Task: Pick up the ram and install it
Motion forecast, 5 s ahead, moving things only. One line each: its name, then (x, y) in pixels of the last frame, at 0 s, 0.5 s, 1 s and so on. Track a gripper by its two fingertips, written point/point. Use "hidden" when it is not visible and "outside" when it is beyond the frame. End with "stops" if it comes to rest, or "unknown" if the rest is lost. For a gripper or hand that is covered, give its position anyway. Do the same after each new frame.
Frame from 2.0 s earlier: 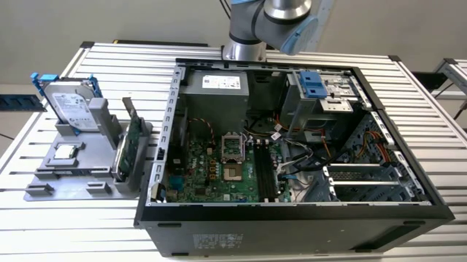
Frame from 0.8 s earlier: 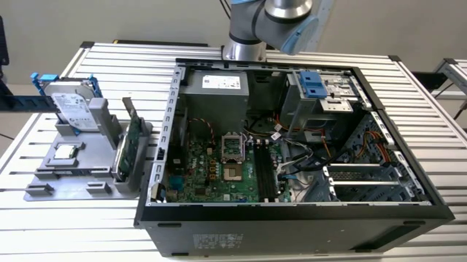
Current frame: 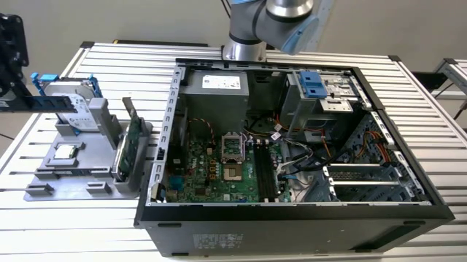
blue RAM stick: (20, 104) (32, 104) (44, 104) (55, 104) (67, 104) (76, 104) (84, 104) (92, 103) (99, 103) (107, 103) (114, 103)
gripper: (23, 105)/(23, 105) (36, 105)/(36, 105) (47, 105)/(47, 105) (64, 105)/(64, 105) (75, 105)/(75, 105) (84, 105)/(84, 105) (93, 105)/(93, 105) (101, 104)/(101, 104) (109, 104)/(109, 104) (115, 104)/(115, 104) (121, 104)/(121, 104)

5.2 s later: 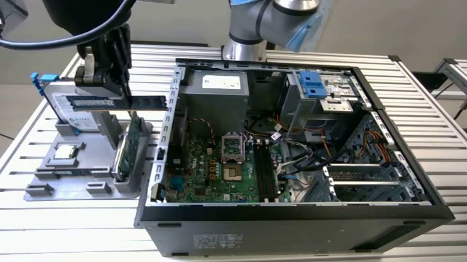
blue RAM stick: (117, 103) (122, 103) (127, 103) (132, 103) (137, 103) (142, 103) (148, 103) (155, 103) (162, 103) (168, 103) (175, 103)
gripper: (124, 104)/(124, 104) (129, 104)/(129, 104) (135, 104)/(135, 104) (139, 104)/(139, 104) (144, 104)/(144, 104) (149, 104)/(149, 104) (155, 104)/(155, 104) (162, 104)/(162, 104) (168, 104)/(168, 104) (174, 104)/(174, 104) (181, 105)/(181, 105)

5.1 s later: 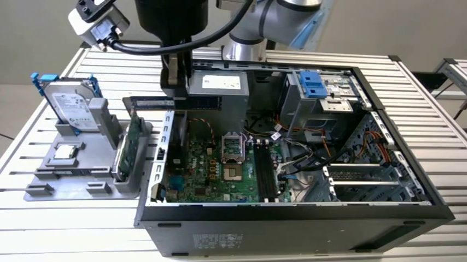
blue RAM stick: (176, 103) (182, 103) (188, 103) (195, 104) (200, 104) (204, 103) (209, 103) (213, 103) (217, 103) (222, 103) (227, 103)
gripper: (182, 105)/(182, 105) (189, 105)/(189, 105) (194, 105)/(194, 105) (201, 106)/(201, 106) (207, 106)/(207, 106) (211, 106)/(211, 106) (214, 105)/(214, 105) (219, 105)/(219, 105) (223, 105)/(223, 105) (228, 105)/(228, 105) (233, 105)/(233, 105)

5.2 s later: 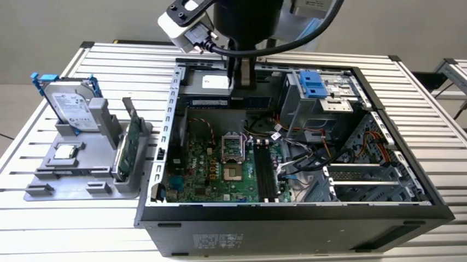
blue RAM stick: (229, 103) (234, 103) (237, 103) (242, 103) (248, 103) (254, 104) (260, 104) (265, 104) (270, 104) (274, 104) (277, 105)
gripper: (234, 105)/(234, 105) (239, 105)/(239, 105) (242, 105)/(242, 105) (247, 106)/(247, 106) (252, 106)/(252, 106) (257, 106)/(257, 106) (263, 106)/(263, 106) (268, 107)/(268, 107) (273, 107)/(273, 107) (278, 107)/(278, 107) (282, 108)/(282, 108)

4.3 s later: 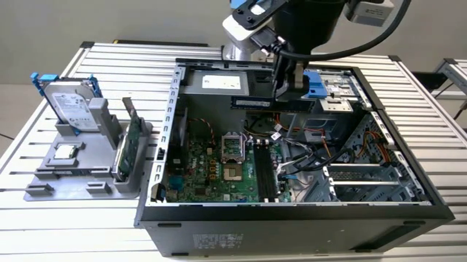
blue RAM stick: (273, 104) (276, 105) (280, 105) (284, 105) (287, 105) stops
gripper: (276, 107)/(276, 107) (280, 107)/(280, 107) (284, 108)/(284, 108) (288, 108)/(288, 108) (291, 108)/(291, 108) stops

